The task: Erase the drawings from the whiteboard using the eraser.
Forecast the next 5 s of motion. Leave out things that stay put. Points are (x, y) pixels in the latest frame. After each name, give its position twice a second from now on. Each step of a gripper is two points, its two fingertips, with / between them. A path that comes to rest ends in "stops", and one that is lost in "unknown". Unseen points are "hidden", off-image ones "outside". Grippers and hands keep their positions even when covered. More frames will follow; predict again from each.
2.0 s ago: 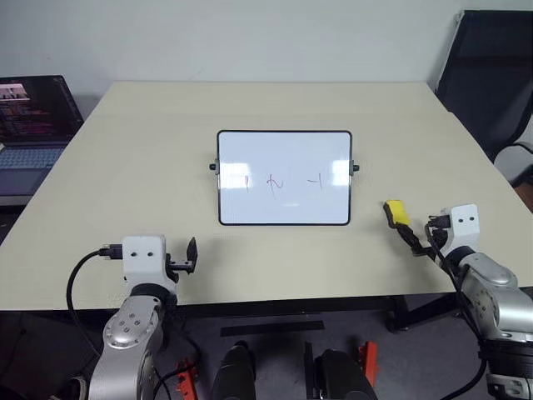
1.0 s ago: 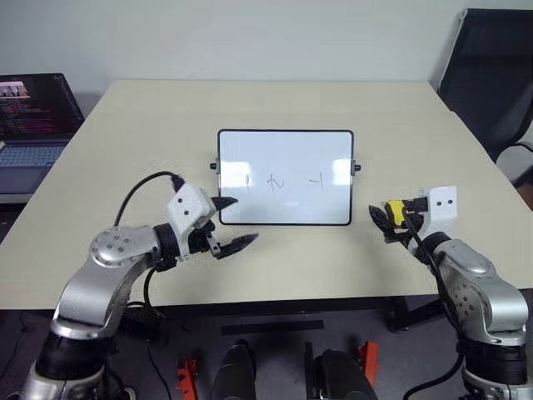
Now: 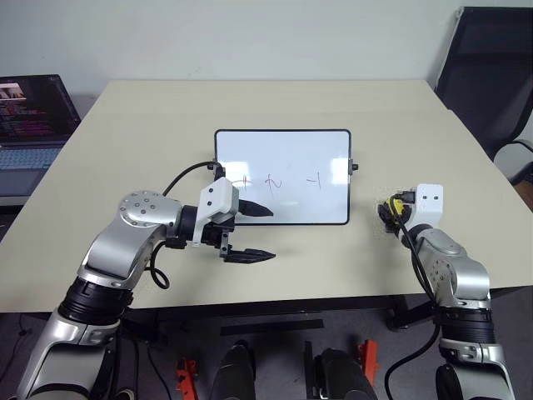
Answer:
yellow whiteboard eraser: (396, 213) (377, 202) (336, 180) (328, 182) (330, 182) (327, 182) (321, 175) (323, 188) (324, 188) (326, 187) (323, 182)
left gripper: (274, 214)/(277, 255) (260, 209)/(267, 247) (245, 195)/(258, 228) (240, 193)/(255, 224) (241, 195)/(256, 226) (240, 197)/(255, 227) (237, 202)/(252, 233) (242, 208)/(256, 240) stops
right gripper: (378, 205)/(402, 197) (365, 196)/(382, 189) (322, 181)/(338, 170) (317, 186)/(331, 173) (321, 188)/(333, 173) (321, 189)/(329, 173) (315, 182)/(324, 166) (334, 208)/(356, 193) (322, 203)/(337, 184) (311, 198)/(330, 172) (314, 188)/(325, 173)

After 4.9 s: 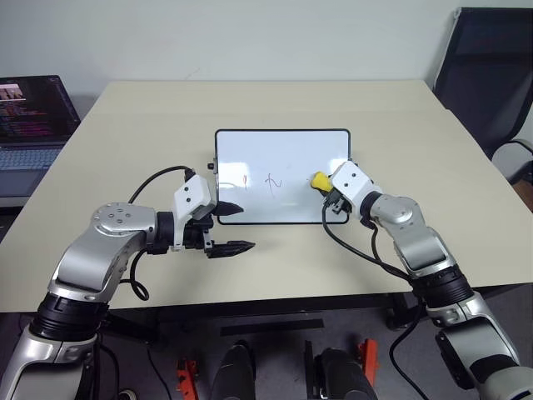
yellow whiteboard eraser: (326, 184) (308, 176) (317, 182) (308, 186) (285, 191) (272, 173) (272, 172) (279, 191) (302, 182) (288, 177) (264, 175)
left gripper: (245, 210)/(256, 244) (239, 209)/(252, 242) (236, 211)/(250, 243) (220, 208)/(237, 239) (198, 209)/(218, 239) (189, 206)/(210, 237) (189, 205)/(210, 236) (187, 201)/(209, 230) (186, 199)/(208, 228) (178, 200)/(201, 228) (169, 202)/(192, 229)
right gripper: (317, 190)/(329, 175) (300, 181)/(311, 167) (310, 189)/(319, 173) (298, 192)/(311, 178) (275, 196)/(288, 182) (265, 179)/(276, 165) (267, 180)/(273, 163) (275, 199)/(276, 181) (297, 190)/(299, 173) (283, 185)/(285, 168) (259, 183)/(260, 166)

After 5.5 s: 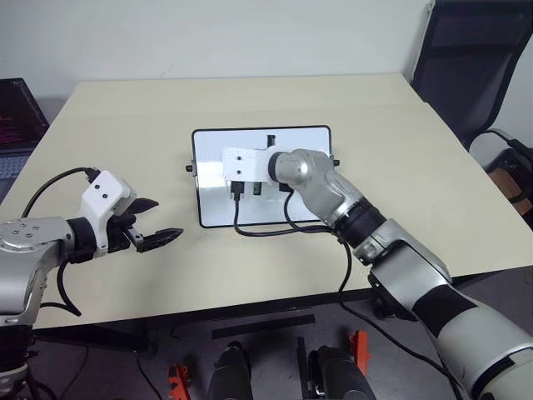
yellow whiteboard eraser: (240, 173) (227, 173) (223, 185) (222, 180) (224, 170) (225, 186) (262, 203) (311, 205) (343, 205) (374, 204) (382, 205)
left gripper: (159, 203)/(184, 230) (161, 206)/(185, 232) (162, 207)/(186, 233) (162, 206)/(186, 233) (162, 205)/(186, 232) (162, 205)/(186, 232) (175, 202)/(198, 230) (213, 199)/(231, 230) (253, 199)/(266, 233) (293, 200)/(301, 236) (202, 203)/(232, 219)
right gripper: (235, 181)/(236, 163) (223, 181)/(222, 164) (221, 194)/(216, 178) (218, 189)/(212, 171) (217, 179)/(209, 160) (221, 195)/(215, 179) (253, 210)/(260, 195) (300, 211)/(312, 197) (331, 209)/(346, 196) (363, 206)/(380, 195) (367, 200)/(396, 193)

